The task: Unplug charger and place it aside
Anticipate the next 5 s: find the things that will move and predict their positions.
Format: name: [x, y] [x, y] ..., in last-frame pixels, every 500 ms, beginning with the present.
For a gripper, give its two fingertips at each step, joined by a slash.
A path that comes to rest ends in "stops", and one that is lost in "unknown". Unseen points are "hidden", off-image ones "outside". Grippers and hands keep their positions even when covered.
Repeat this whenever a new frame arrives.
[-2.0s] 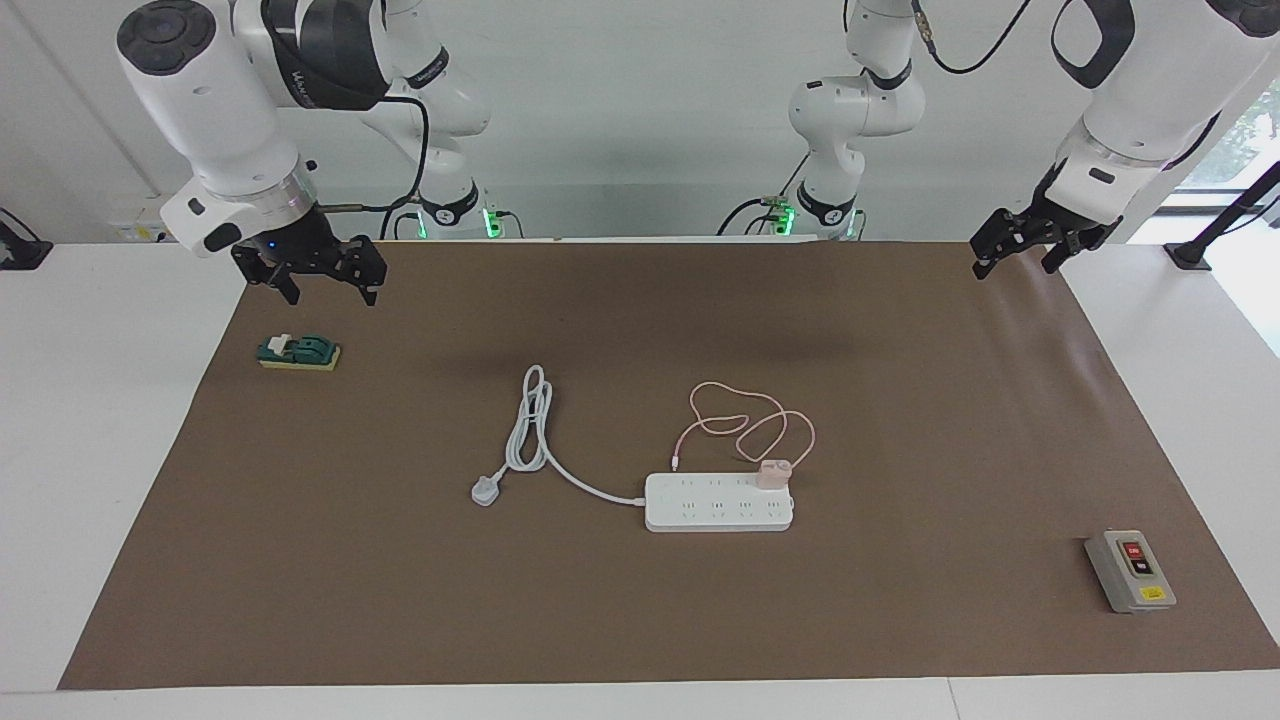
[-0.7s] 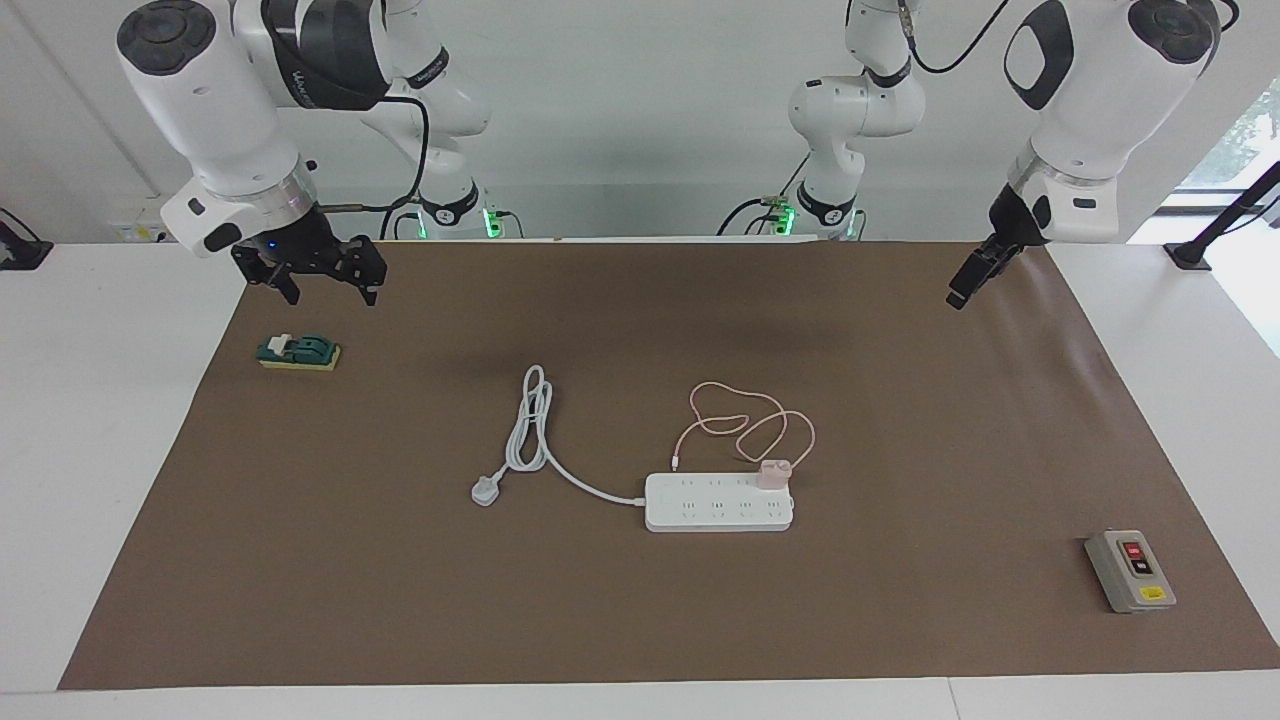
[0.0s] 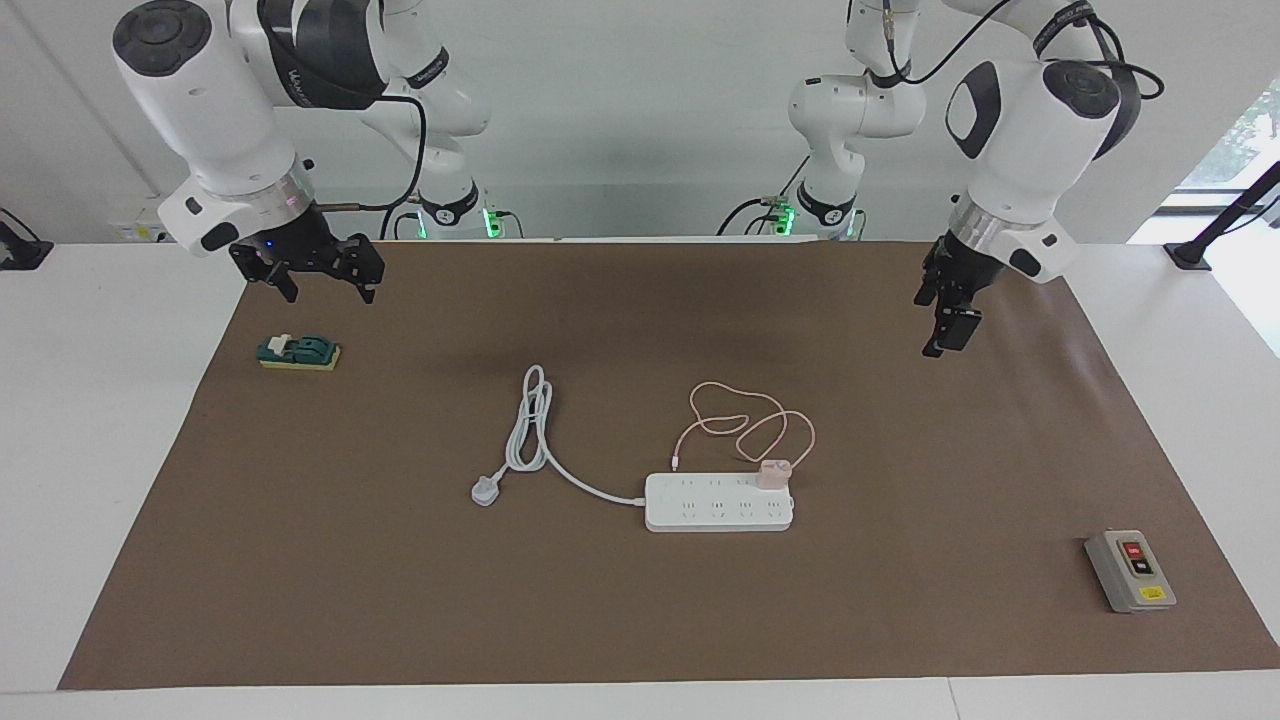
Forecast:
robot's left gripper: [931, 355]/[920, 308] [920, 431]/[895, 378] [883, 484]/[856, 429] [826, 511]/[801, 457] [801, 512]/[778, 460] [788, 509]/[767, 458] [785, 505]/[768, 465] stops
robot's right gripper: [296, 297]/[367, 298] [291, 304]/[363, 305] [305, 309]/[377, 313] [322, 319]/[391, 326] [380, 332]/[436, 356] [469, 339]/[499, 380] [550, 360]/[560, 410] [614, 409]/[614, 465] [651, 444]/[655, 498] [646, 449]/[658, 503] [668, 459]/[680, 512]

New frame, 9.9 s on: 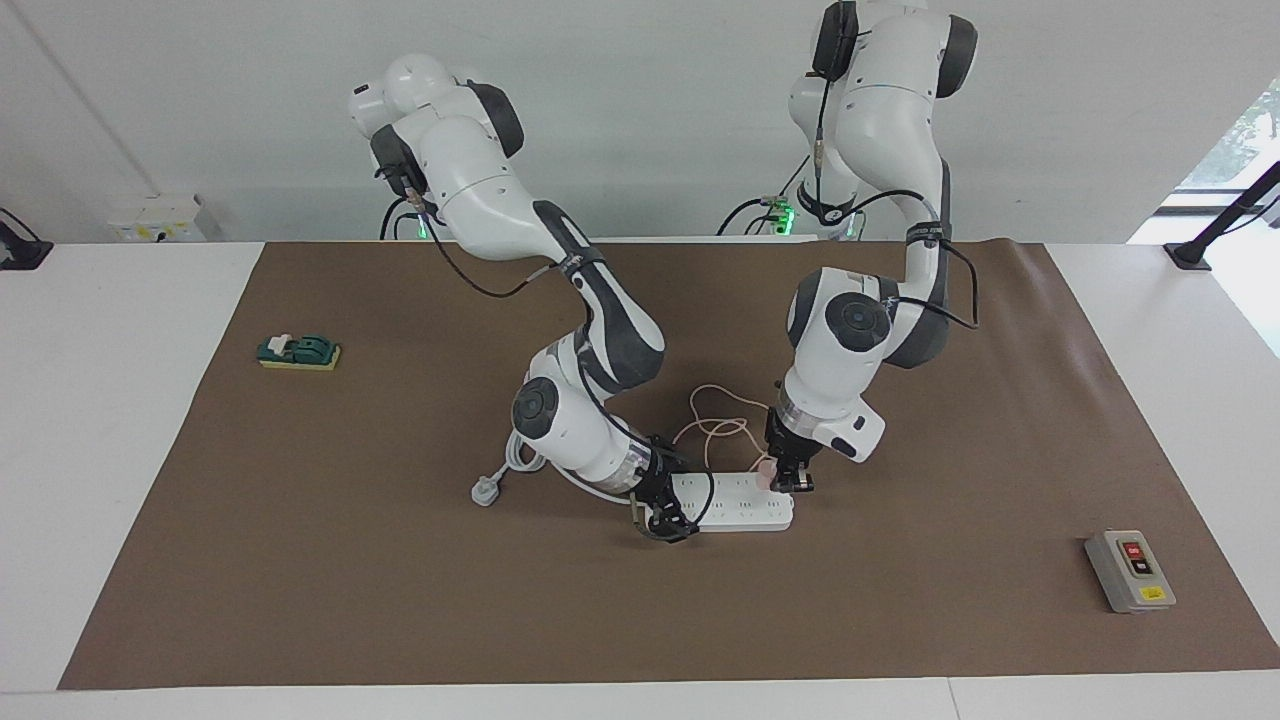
pink charger with cable: [768, 472] [768, 472] [776, 449] [781, 398] [733, 351] [667, 354] [615, 366] [593, 390] [584, 410] [584, 422] [584, 422]
robot's left gripper: [777, 489]/[772, 471] [777, 489]/[772, 471] [785, 468]/[779, 450] [798, 417]/[793, 398] [744, 365]/[741, 348] [705, 381]/[703, 366] [591, 362]/[592, 351] [551, 360]/[558, 341] [603, 393]/[609, 361] [751, 452]/[742, 412] [877, 472]/[868, 428]
robot's right gripper: [686, 480]/[694, 529] [686, 480]/[693, 529] [686, 480]/[694, 529] [686, 479]/[694, 529] [672, 457]/[681, 512] [592, 418]/[603, 477] [496, 363]/[525, 409] [395, 329]/[446, 356] [337, 306]/[406, 311] [289, 286]/[361, 288] [284, 288]/[355, 290]

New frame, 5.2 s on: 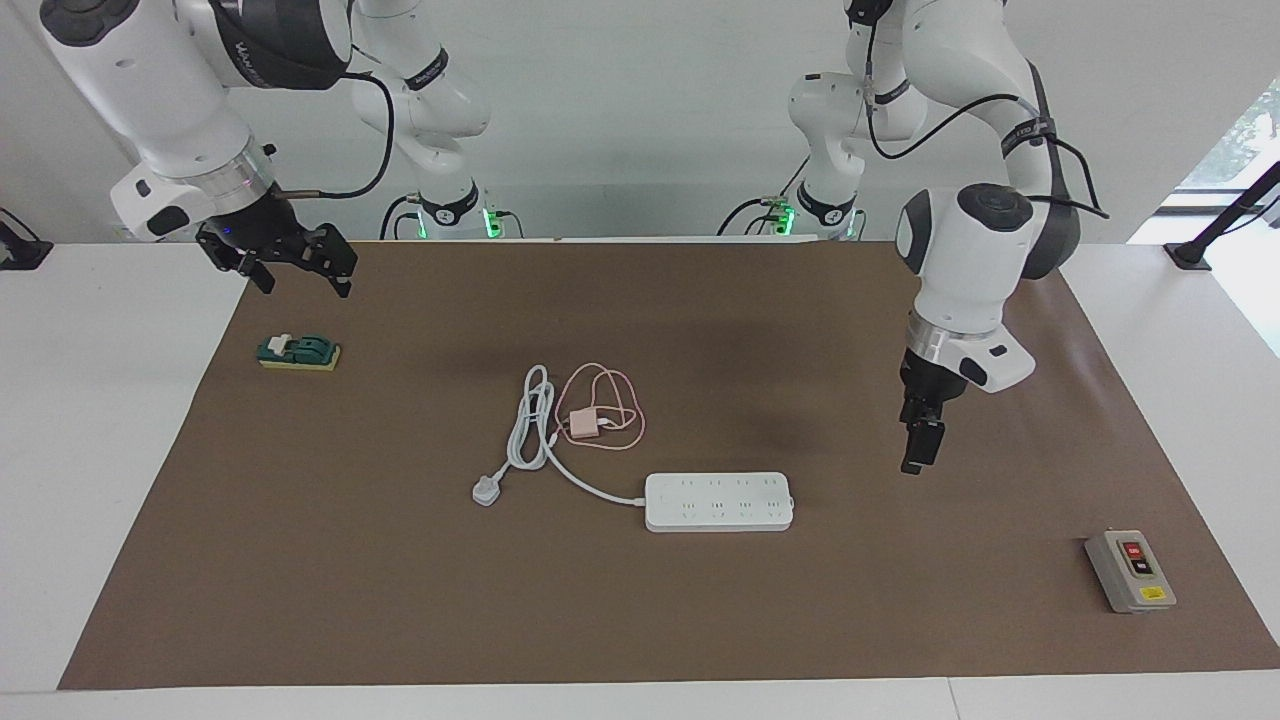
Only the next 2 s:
robot's left gripper: [913, 469]/[910, 423] [958, 454]/[975, 411] [984, 405]/[1025, 376] [970, 341]/[1023, 324] [965, 291]/[1023, 283]

